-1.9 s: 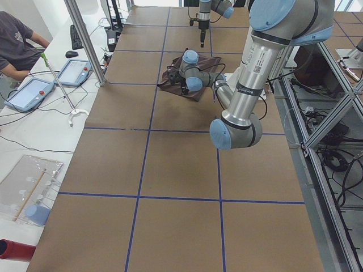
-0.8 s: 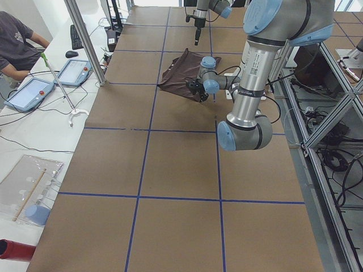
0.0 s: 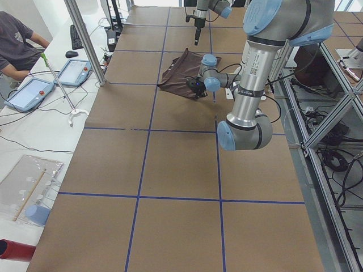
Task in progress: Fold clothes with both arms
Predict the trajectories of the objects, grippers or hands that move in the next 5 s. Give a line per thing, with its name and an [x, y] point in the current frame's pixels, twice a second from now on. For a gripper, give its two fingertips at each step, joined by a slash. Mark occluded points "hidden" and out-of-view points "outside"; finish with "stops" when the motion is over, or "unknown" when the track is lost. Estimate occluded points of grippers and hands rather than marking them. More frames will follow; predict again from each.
dark brown cloth: [189, 75] [184, 78] [179, 82] [175, 84] [171, 83] stops
robot's left gripper: [197, 98]/[196, 98] [190, 98]/[190, 98] [165, 103]/[165, 102] [140, 97]/[140, 97] [134, 94]/[134, 93] [131, 96]/[131, 88] [140, 92]/[140, 81] [148, 91]/[149, 79] stops
robot's right gripper: [196, 46]/[197, 43] [196, 46]/[197, 43] [195, 47]/[196, 43] [195, 47]/[196, 43] [194, 48]/[195, 44] [192, 51]/[193, 47] [189, 60]/[191, 55] [195, 70]/[196, 63] [199, 74]/[200, 66] stops

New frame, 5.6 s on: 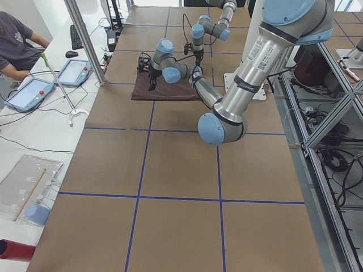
robot's left gripper: [149, 90]/[150, 78] [149, 90]/[150, 78] [150, 90]/[150, 78] [153, 88]/[153, 75] [164, 92]/[162, 80] [193, 98]/[188, 87] [205, 101]/[198, 91] [207, 101]/[200, 92] [208, 101]/[202, 93] [208, 100]/[203, 94] [205, 98]/[205, 97]
robot's right gripper: [199, 70]/[200, 61] [196, 66]/[197, 58] [187, 62]/[188, 54] [180, 64]/[181, 57] [181, 63]/[183, 57] [185, 61]/[188, 56] stops

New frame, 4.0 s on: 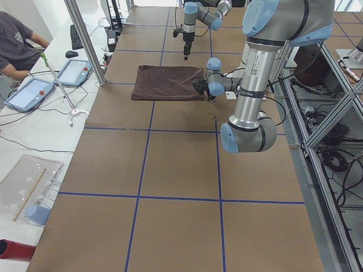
robot's left gripper: [208, 101]/[202, 93] [208, 100]/[203, 95] [205, 97]/[205, 97] [206, 93]/[206, 92] [208, 91]/[207, 90] stops
robot's right gripper: [186, 61]/[189, 56] [186, 61]/[188, 56] [186, 61]/[189, 56] [187, 61]/[190, 56] [194, 67]/[198, 62] [200, 74]/[205, 68] [200, 73]/[206, 68] [201, 74]/[206, 68] [201, 74]/[206, 68] [202, 73]/[205, 71] [203, 72]/[203, 72]

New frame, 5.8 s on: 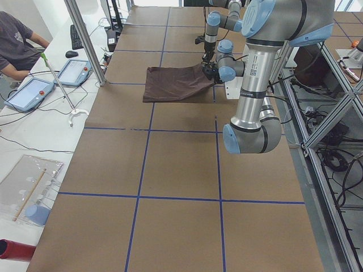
dark brown cloth: [178, 83] [180, 84] [178, 85] [172, 86] [169, 85] [167, 85] stops
robot's left gripper: [215, 84]/[215, 84] [220, 80]/[220, 80] [198, 79]/[198, 78] [175, 82]/[175, 81] [154, 88]/[154, 88] [141, 96]/[138, 86] [133, 108]/[133, 95] [110, 134]/[119, 122] [111, 172]/[125, 157] [128, 191]/[140, 174] [140, 189]/[150, 172]
robot's right gripper: [207, 67]/[207, 67] [209, 65]/[209, 65] [188, 61]/[188, 61] [170, 65]/[170, 65] [153, 71]/[155, 70] [143, 67]/[150, 65] [143, 50]/[149, 46] [157, 28]/[159, 22] [174, 11]/[175, 7] [180, 9]/[181, 5] [183, 5]/[184, 2]

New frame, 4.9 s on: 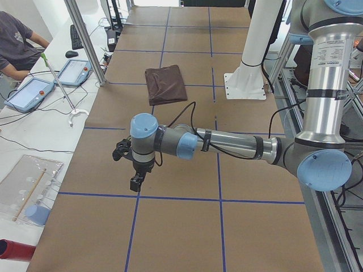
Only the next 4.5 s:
robot's left gripper: [138, 190]/[148, 173] [141, 188]/[152, 171] [141, 187]/[153, 170] [141, 187]/[153, 170] [142, 188]/[153, 171] [144, 188]/[153, 170] [146, 183]/[152, 164] [148, 184]/[153, 165] [152, 191]/[156, 172] [153, 193]/[157, 173]

